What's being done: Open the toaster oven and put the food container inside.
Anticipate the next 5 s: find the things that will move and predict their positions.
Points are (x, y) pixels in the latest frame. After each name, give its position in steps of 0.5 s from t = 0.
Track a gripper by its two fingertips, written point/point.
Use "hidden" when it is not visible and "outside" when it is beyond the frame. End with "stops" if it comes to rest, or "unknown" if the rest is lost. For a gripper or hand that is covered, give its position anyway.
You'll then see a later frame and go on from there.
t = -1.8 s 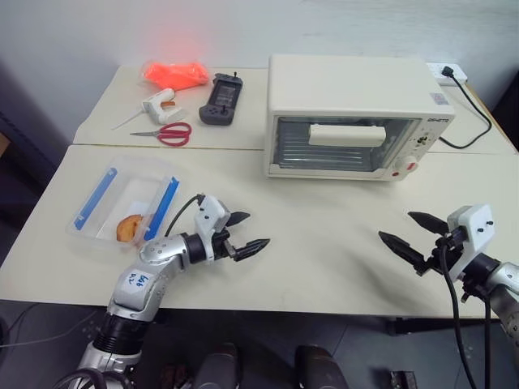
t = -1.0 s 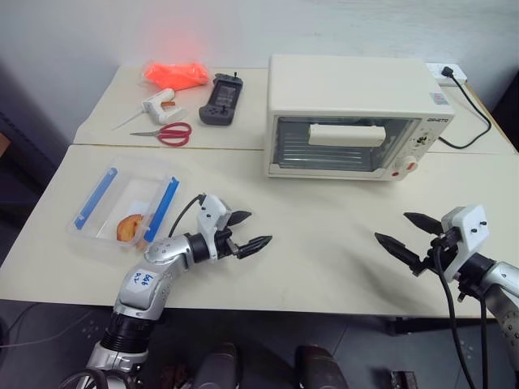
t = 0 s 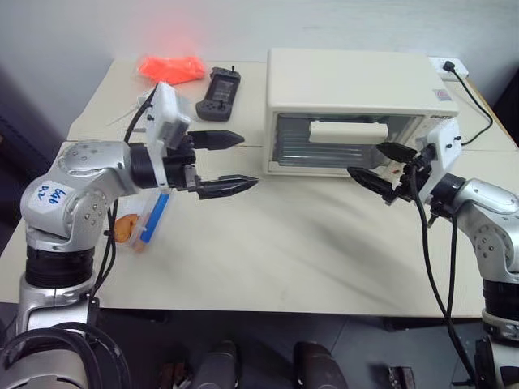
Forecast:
glass oven door with white handle: (339, 142) (338, 150) (337, 157) (339, 160) (340, 171) (335, 193) (329, 203) stops
left gripper: (245, 139)/(259, 180) (250, 121)/(262, 153) (255, 102)/(265, 126) (283, 126)/(284, 132) (294, 152)/(294, 156) (294, 188)/(295, 192) (279, 177)/(283, 191) (178, 158)/(208, 174) (100, 205)/(111, 197) (92, 228)/(99, 211) (89, 236)/(93, 226)
right gripper: (375, 146)/(347, 169) (373, 156)/(342, 177) (371, 166)/(337, 186) (370, 168)/(338, 188) (411, 186)/(380, 210) (439, 187)/(409, 216) (415, 167)/(389, 201) (377, 155)/(361, 191) (354, 158)/(343, 193) (356, 167)/(344, 201) (364, 169)/(350, 202)

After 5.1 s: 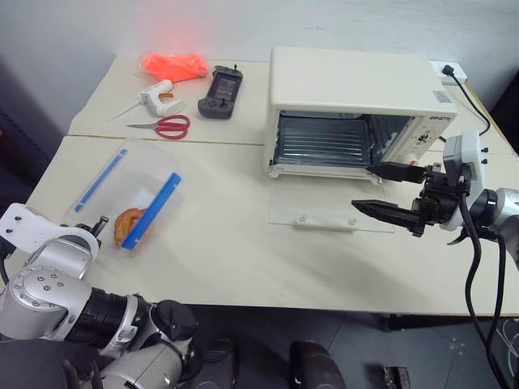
clear food container with blue clips: (126, 194) (191, 206) (286, 184) (324, 186) (329, 193) (329, 194) (328, 194) (332, 185) (340, 173) (347, 160) (343, 154)
roasted chicken wing: (130, 226) (168, 214) (256, 192) (293, 190) (299, 192) (299, 193) (298, 193) (305, 187) (317, 177) (328, 168) (325, 161)
left gripper: (88, 237)/(92, 229) (147, 186)/(147, 182) (239, 167)/(239, 161) (281, 166)/(279, 159) (297, 141)/(301, 135) (272, 170)/(272, 171) (273, 213)/(273, 216) (285, 205)/(285, 208) (292, 190)/(292, 193) (298, 176)/(298, 179) (297, 175)/(297, 178)
right gripper: (366, 169)/(351, 202) (388, 179)/(372, 209) (414, 190)/(390, 221) (431, 195)/(402, 225) (433, 193)/(404, 221) (388, 221)/(381, 229) (351, 241)/(349, 243) (349, 221)/(348, 224) (353, 199)/(351, 202) (356, 177)/(355, 181) (353, 184)/(351, 186)

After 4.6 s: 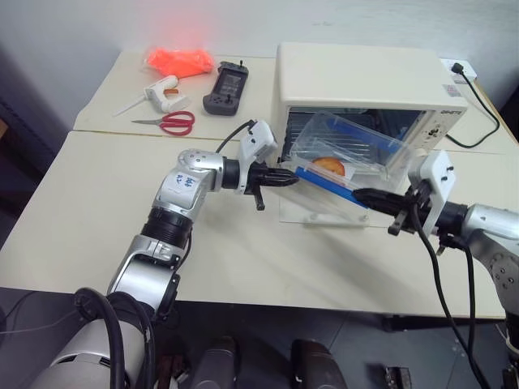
glass oven door with white handle: (337, 200) (334, 199) (332, 198) (328, 196) (326, 196) (327, 196) (332, 197) (332, 196) (333, 179) (334, 151) (335, 134)
clear food container with blue clips: (347, 160) (342, 152) (338, 143) (332, 135) (325, 130) (326, 131) (331, 134) (330, 134) stops
roasted chicken wing: (328, 168) (324, 159) (319, 150) (312, 141) (308, 134) (310, 134) (315, 136) (313, 136) (312, 135) stops
left gripper: (298, 176)/(298, 179) (297, 175)/(297, 178) (296, 174)/(296, 177) (298, 167)/(298, 170) (294, 162)/(294, 165) (257, 159)/(258, 170) (215, 140)/(217, 178) (224, 129)/(226, 170) (223, 127)/(226, 167) (219, 129)/(223, 167) (217, 130)/(221, 168)
right gripper: (353, 191)/(352, 194) (352, 182)/(351, 184) (352, 173)/(351, 175) (349, 161)/(349, 164) (356, 147)/(355, 149) (379, 176)/(378, 179) (412, 223)/(410, 225) (384, 222)/(383, 225) (399, 207)/(396, 211) (435, 185)/(428, 194) (457, 173)/(448, 183)

